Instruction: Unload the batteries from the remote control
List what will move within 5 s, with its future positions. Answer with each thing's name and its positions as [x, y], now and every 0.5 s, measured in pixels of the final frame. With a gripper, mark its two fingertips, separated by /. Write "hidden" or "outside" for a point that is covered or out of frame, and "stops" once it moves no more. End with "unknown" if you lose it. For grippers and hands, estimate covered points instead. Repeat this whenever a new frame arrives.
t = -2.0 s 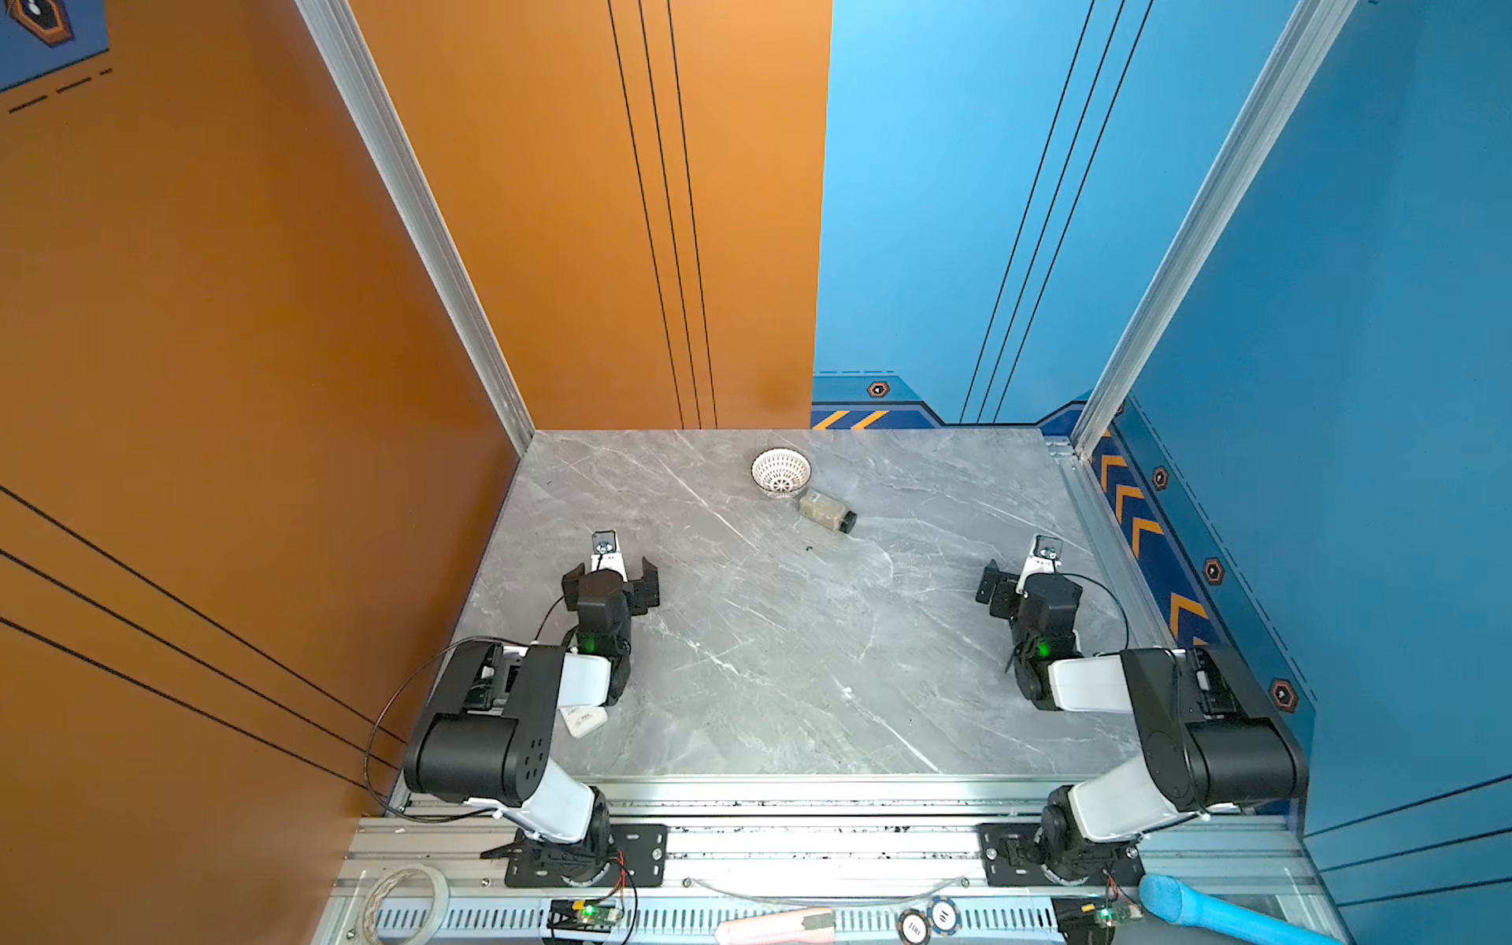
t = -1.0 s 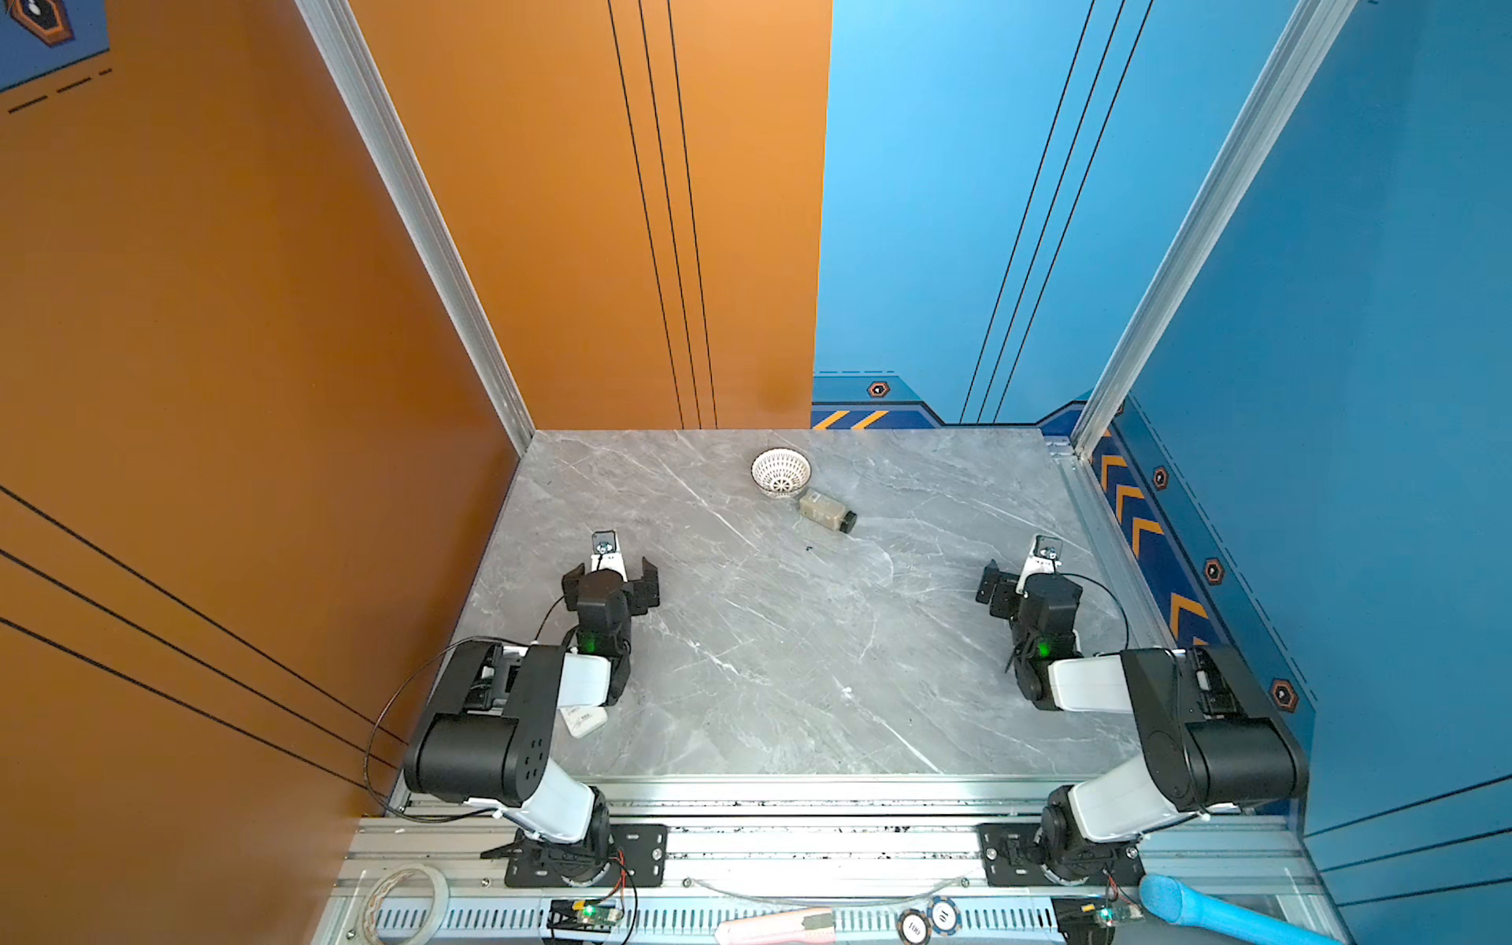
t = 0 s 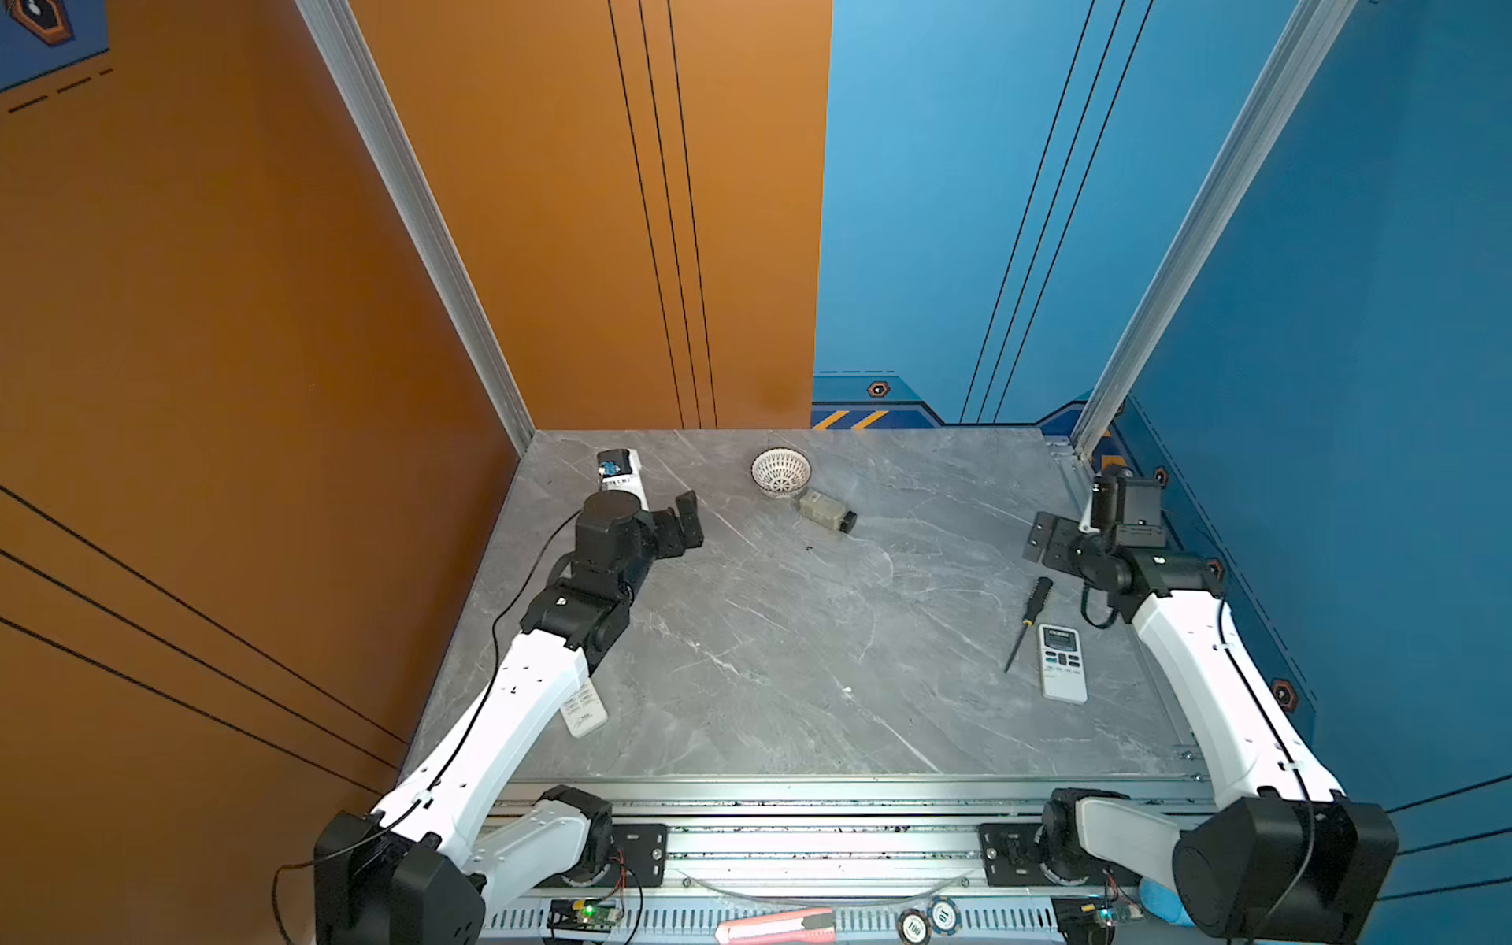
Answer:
white remote control: [1063, 664] [1063, 664] [1063, 664] [1063, 664] [1062, 664] [1058, 662] [1056, 661] [1056, 661] [1063, 661] [1066, 659] [1016, 638]
robot's left gripper: [632, 505]/[694, 496] [742, 571]/[798, 559] [748, 571]/[804, 559] [749, 572]/[805, 560] [747, 579]/[802, 567] [745, 584]/[800, 573] [746, 586]/[801, 574] [751, 588]/[806, 576] [753, 584]/[807, 572] [762, 574]/[816, 562] [768, 572]/[820, 560]
robot's right gripper: [1036, 534]/[1103, 555] [1081, 602]/[1133, 650] [1061, 648]/[1107, 702] [1031, 645]/[1080, 692] [1053, 650]/[1106, 697] [1015, 646]/[1064, 689] [1028, 663]/[1082, 702] [1027, 661]/[1081, 700] [1030, 663]/[1074, 694] [1036, 658]/[1071, 683] [1031, 656]/[1066, 680]

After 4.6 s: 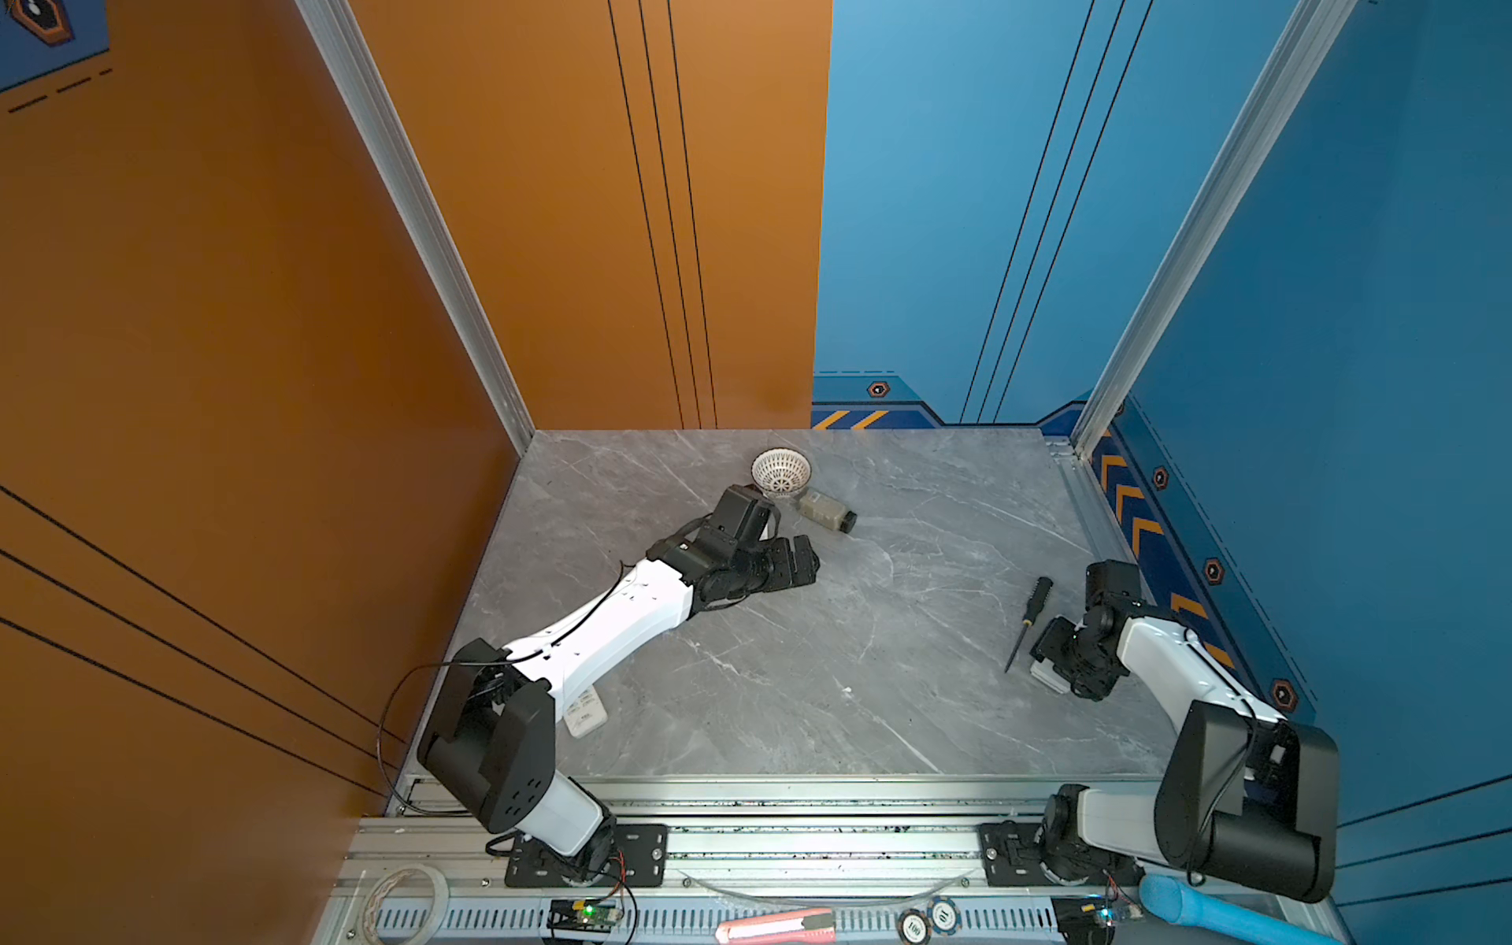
white remote control: [1066, 659] [998, 630] [930, 600] [894, 591] [873, 592] [859, 593] [851, 580] [838, 549] [845, 536] [844, 527] [846, 516]
robot's left gripper: [763, 573]/[816, 561] [779, 568]/[829, 554] [837, 552]/[876, 525] [853, 561]/[875, 537] [850, 579]/[866, 561] [856, 571]/[860, 565] [840, 555]/[844, 548] [829, 523]/[832, 516] [833, 515]/[836, 509] [827, 512]/[829, 506] [808, 532]/[824, 491]
robot's right gripper: [1037, 656]/[1072, 681] [1025, 649]/[1061, 670] [938, 614]/[975, 615] [865, 627]/[897, 616] [861, 627]/[893, 616] [854, 615]/[890, 606] [864, 562]/[914, 570] [861, 559]/[890, 591] [847, 554]/[855, 569] [853, 549]/[858, 558] [866, 526]/[870, 528]

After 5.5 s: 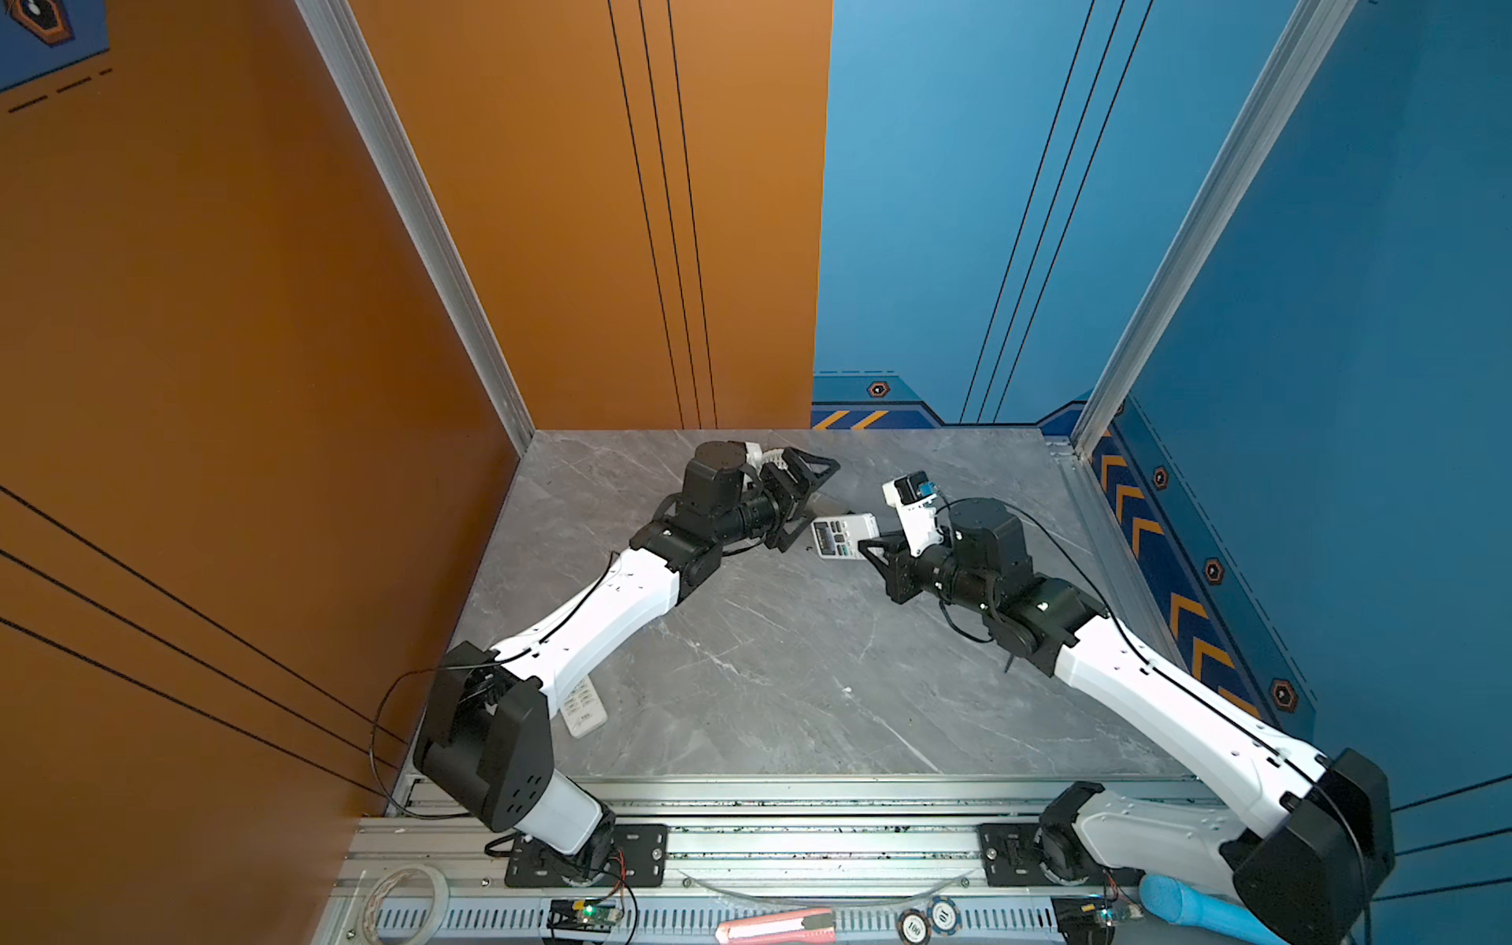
white remote control: [853, 536] [850, 558] [841, 574] [824, 544] [813, 522] [808, 517] [803, 517] [805, 524] stops
robot's left gripper: [815, 513]/[838, 466] [827, 555]/[844, 508] [831, 554]/[835, 541] [822, 534]/[824, 525] [802, 491]/[803, 484] stops
robot's right gripper: [862, 544]/[869, 541] [852, 572]/[856, 564] [846, 582]/[847, 574] [835, 640]/[848, 568] [841, 551]/[893, 526] [844, 501]/[857, 532] [817, 520]/[828, 546] [822, 530]/[829, 550] [824, 541]/[829, 555] stops

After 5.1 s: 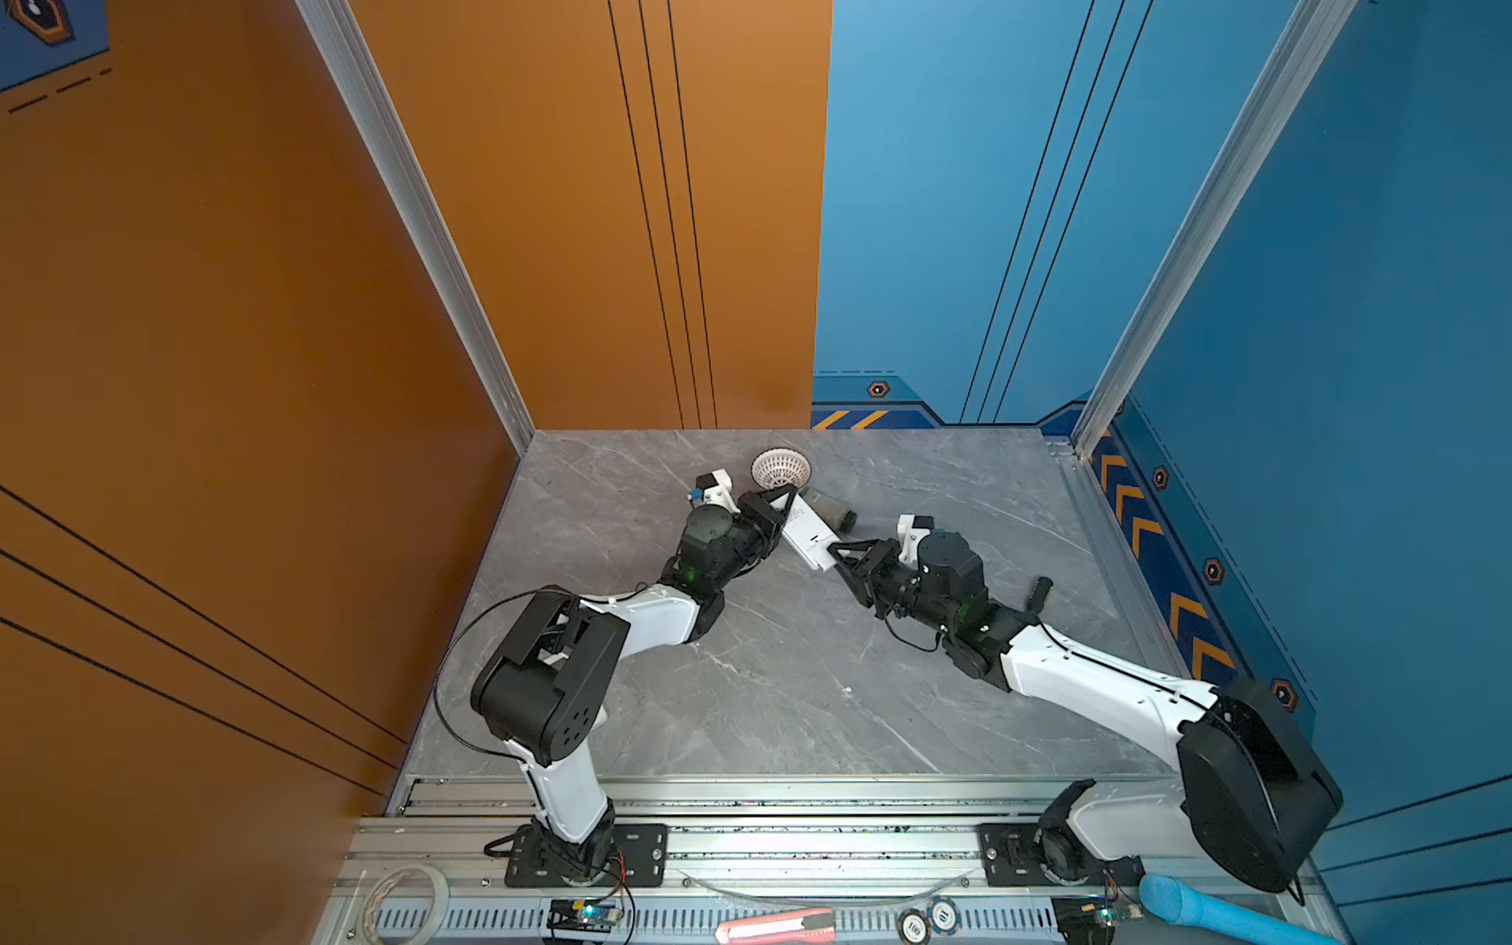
white remote control: [808, 532] [805, 535] [804, 540] [800, 557] [785, 603] [767, 637] [748, 647] stops
small white battery cover: [827, 555] [831, 558] [844, 561] [858, 572] [849, 594] [843, 610] stops
black-handled screwdriver: [1028, 621] [1028, 621] [1028, 621] [1028, 621] [1028, 621] [1028, 621] [1028, 621] [1028, 621] [1002, 602] [953, 547] [937, 518]
robot's left gripper: [792, 492]/[793, 486] [791, 496]/[793, 490] [790, 499]/[792, 494] [787, 521]/[790, 515] [770, 594]/[774, 589] [732, 613]/[746, 576] [697, 650]/[726, 602] [708, 601]/[749, 560] [785, 557]/[835, 538] [888, 558]/[915, 563] [909, 568]/[931, 576]
robot's right gripper: [830, 548]/[834, 560] [830, 550]/[833, 557] [834, 550]/[835, 553] [869, 567]/[871, 570] [849, 614]/[863, 625] [926, 562]/[960, 594] [1031, 601]/[1078, 630] [1024, 606]/[1065, 631] [1021, 585]/[1030, 591] [963, 487]/[971, 493] [947, 480]/[956, 485]

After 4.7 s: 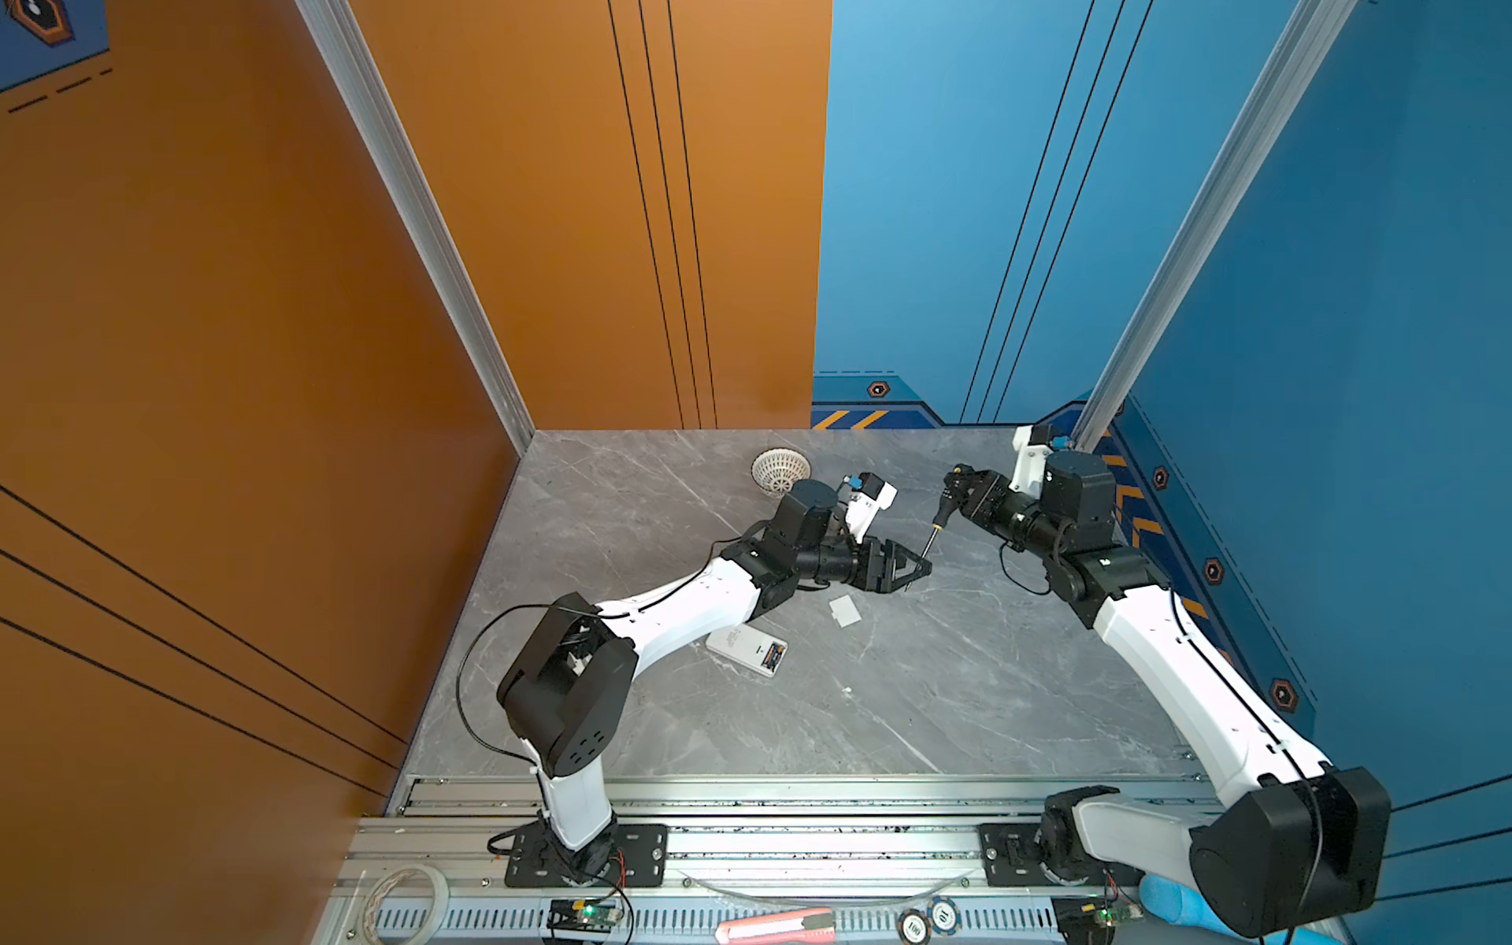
black-handled screwdriver: [940, 515] [934, 521] [890, 515] [849, 575] [830, 616] [837, 602] [842, 595] [843, 593] [843, 593] [846, 596] [859, 603]
robot's left gripper: [907, 561]/[931, 568] [911, 578]/[922, 582] [857, 562]/[859, 563] [767, 620]/[767, 623] [759, 619]/[759, 623] [768, 610]/[768, 614] [776, 612]/[776, 616] [779, 611]/[780, 614] [781, 612]/[781, 616] [775, 586]/[786, 632] [712, 573]/[729, 632]
robot's right gripper: [950, 479]/[958, 484] [945, 481]/[954, 486] [928, 480]/[961, 489] [898, 535]/[918, 488] [850, 621]/[847, 565] [845, 634]/[842, 588] [848, 617]/[847, 578] [841, 613]/[841, 583] [838, 605]/[838, 590] [831, 609]/[833, 599] [849, 606]/[861, 602]

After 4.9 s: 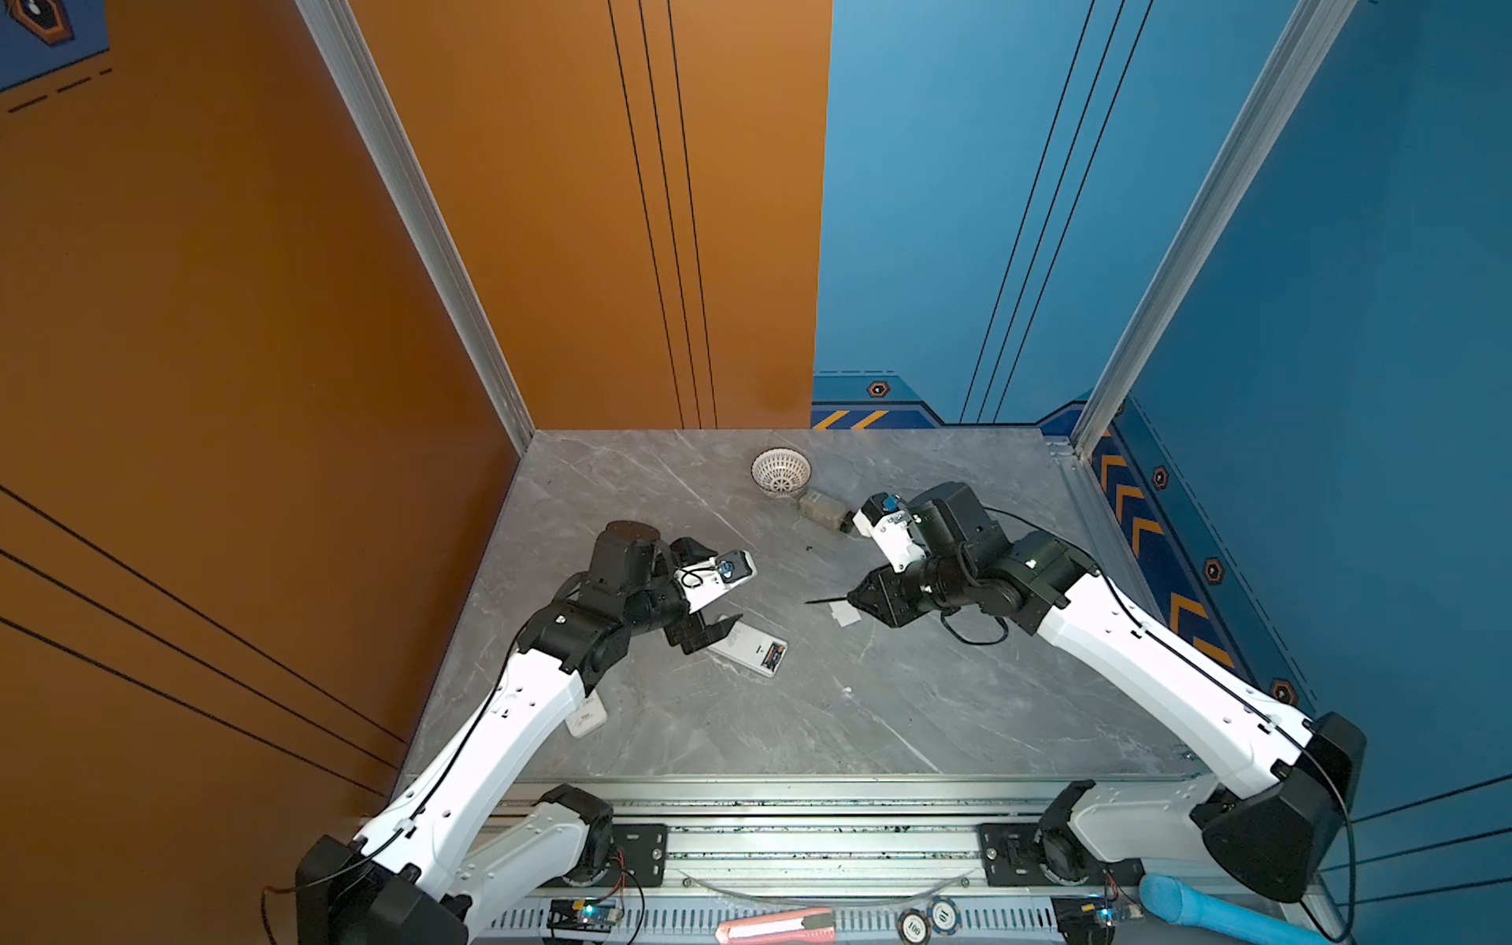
white remote control: [747, 645] [747, 645] [747, 645] [748, 648] [755, 658] [764, 667] [783, 672] [801, 676] [810, 676] stops
black-handled screwdriver: [858, 598] [865, 624] [877, 622] [885, 625] [889, 620] [893, 620] [893, 635] [893, 651] [885, 659] [872, 654] [869, 652]
robot's left gripper: [716, 557]/[739, 616] [719, 616]/[723, 675] [738, 606]/[738, 664] [739, 609]/[738, 664] [731, 626]/[733, 667] [750, 653]/[753, 689] [786, 658]/[794, 700] [783, 658]/[792, 702] [787, 659]/[793, 697] stops
robot's right gripper: [852, 602]/[863, 596] [841, 624]/[856, 624] [854, 617]/[869, 617] [863, 633]/[878, 633] [862, 630]/[877, 630] [880, 622]/[895, 624] [882, 646]/[896, 647] [879, 658]/[894, 659] [866, 666]/[881, 666] stops

